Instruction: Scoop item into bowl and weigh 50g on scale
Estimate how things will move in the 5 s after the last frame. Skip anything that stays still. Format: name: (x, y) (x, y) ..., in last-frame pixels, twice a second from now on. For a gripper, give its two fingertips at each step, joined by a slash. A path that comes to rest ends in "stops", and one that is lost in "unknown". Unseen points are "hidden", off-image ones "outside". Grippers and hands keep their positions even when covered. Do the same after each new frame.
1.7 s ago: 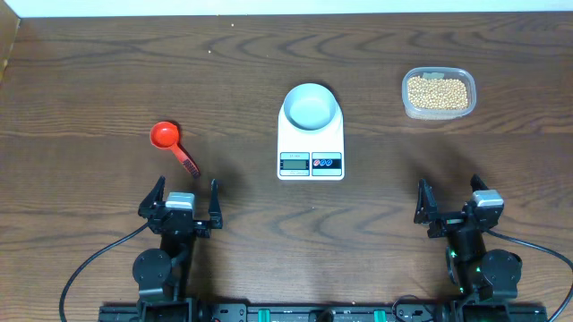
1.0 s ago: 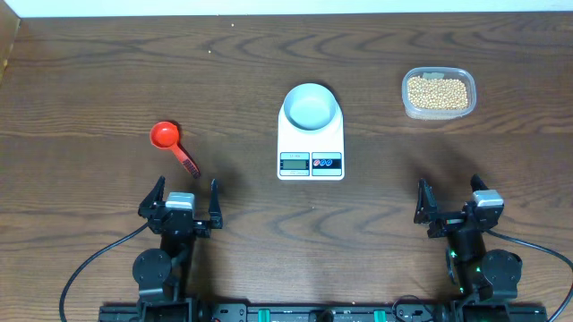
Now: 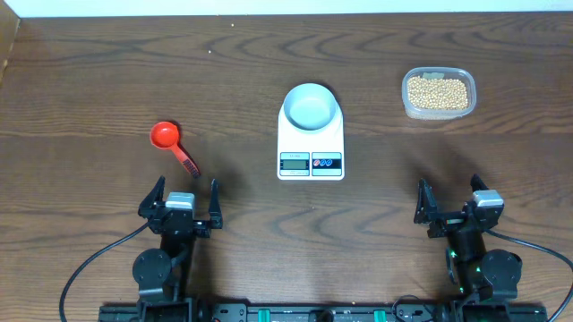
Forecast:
robot's left gripper: (165, 179)/(213, 184) (165, 179)/(213, 184) (165, 179)/(213, 184) (165, 179)/(213, 184) (165, 172)/(212, 177) (165, 132)/(213, 139) (168, 102)/(212, 107) (175, 110)/(217, 113) (122, 118)/(163, 104) (135, 141)/(161, 131) (146, 142)/(166, 135)

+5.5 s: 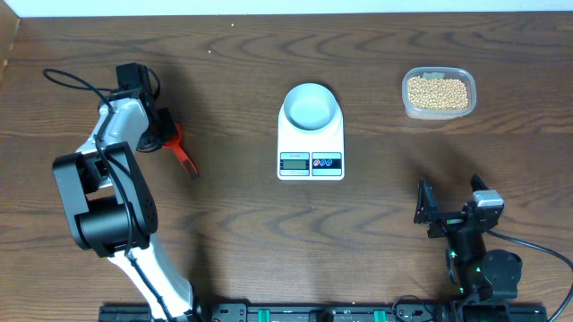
red measuring scoop: (174, 146) (173, 132) (180, 120) (217, 126) (232, 126) (233, 120) (234, 117) (239, 112) (258, 109) (276, 109) (289, 110)
robot's left gripper: (153, 139)/(160, 137) (156, 138)/(157, 138) (143, 117)/(144, 117) (190, 134)/(191, 132) (207, 133)/(208, 132) (208, 127)/(209, 126) (210, 124)/(211, 123) (214, 120)/(215, 119) (239, 115)/(240, 113) (253, 118)/(254, 117) (261, 121)/(262, 120)
robot's right gripper: (423, 180)/(471, 177) (423, 180)/(471, 177) (423, 180)/(471, 177) (423, 180)/(471, 177) (423, 180)/(471, 177) (426, 174)/(472, 171) (416, 135)/(461, 126) (383, 76)/(413, 64) (338, 88)/(361, 74) (335, 89)/(356, 80) (306, 104)/(318, 99)

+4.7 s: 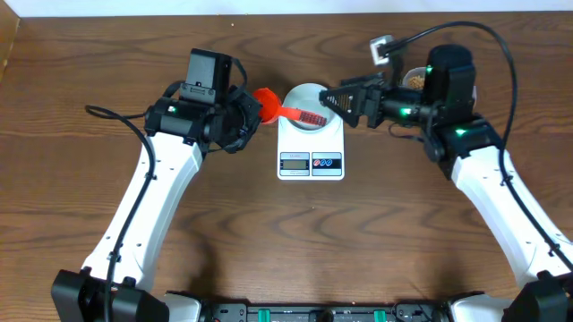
red measuring scoop: (283, 109) (294, 111) (295, 111) (297, 109) (360, 72) (446, 45) (454, 53) (457, 59) stops
robot's left gripper: (258, 120)/(259, 118) (269, 124)/(269, 122) (272, 125)/(273, 123) (266, 136)/(279, 111) (250, 127)/(268, 106) (262, 103)/(294, 98) (301, 141)/(332, 143) (315, 156)/(344, 159) (315, 164)/(342, 167) (321, 158)/(347, 164) (319, 162)/(345, 168)
robot's right gripper: (321, 95)/(339, 86) (302, 109)/(310, 107) (303, 110)/(304, 110) (306, 108)/(306, 108) (370, 72)/(370, 72) (450, 46)/(450, 46) (460, 54)/(460, 54) (462, 60)/(462, 60) stops

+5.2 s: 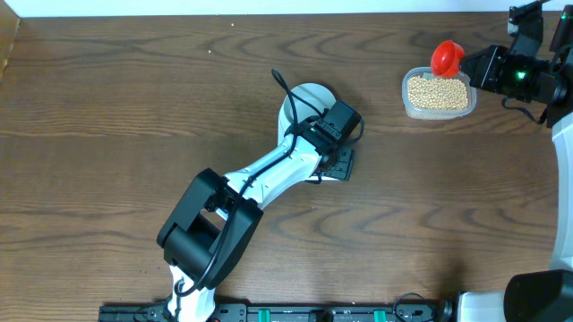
red measuring scoop: (457, 62) (457, 62) (457, 62) (457, 64) (457, 66) (458, 67) (460, 68) (458, 76) (456, 83) (459, 79) (467, 70)
robot's left gripper: (319, 162)/(345, 168) (319, 161)/(345, 168) (319, 161)/(345, 167) (318, 162)/(345, 168) (318, 161)/(346, 168) (323, 149)/(353, 156) (305, 120)/(337, 126) (290, 128)/(326, 134) (288, 130)/(325, 136) (291, 124)/(328, 131) (285, 117)/(323, 121)
robot's right gripper: (463, 62)/(463, 62) (462, 62)/(462, 62) (462, 62)/(462, 62) (462, 63)/(462, 63) (461, 66)/(461, 66) (462, 65)/(462, 65) (465, 67)/(465, 67) (462, 77)/(462, 77) (460, 83)/(460, 83) (463, 79)/(463, 79) (471, 68)/(471, 68)

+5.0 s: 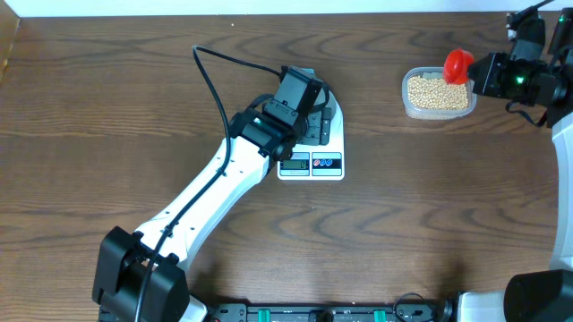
red measuring scoop: (467, 70) (469, 66) (469, 66) (468, 67) (468, 68) (467, 72) (466, 78) (466, 84) (462, 87) (455, 89) (442, 92)
robot's left gripper: (285, 117)/(323, 121) (277, 124)/(312, 140) (267, 122)/(301, 146) (262, 122)/(300, 149) stops
robot's right gripper: (471, 68)/(471, 68) (472, 65)/(472, 65) (472, 65)/(472, 65) (472, 65)/(472, 65) (471, 68)/(471, 68) (472, 73)/(472, 73) (484, 68)/(484, 68) (469, 82)/(469, 82) (466, 86)/(466, 86) (453, 90)/(453, 90) (444, 93)/(444, 93)

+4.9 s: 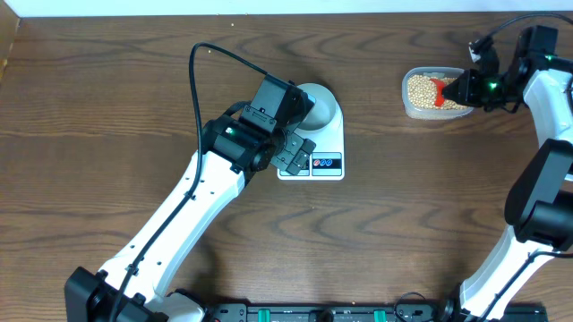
red measuring scoop: (442, 92) (441, 92) (443, 95) (448, 94) (454, 95) (466, 95) (468, 92) (438, 86) (401, 80) (359, 76) (332, 88)
robot's right gripper: (444, 92)/(444, 92) (445, 94)/(445, 94) (449, 98)/(449, 98) (455, 97)/(455, 97) (466, 99)/(466, 99) (485, 98)/(485, 98) (484, 95)/(484, 95) (470, 82)/(470, 82) (417, 77)/(417, 77) (372, 75)/(372, 75) (343, 84)/(343, 84)

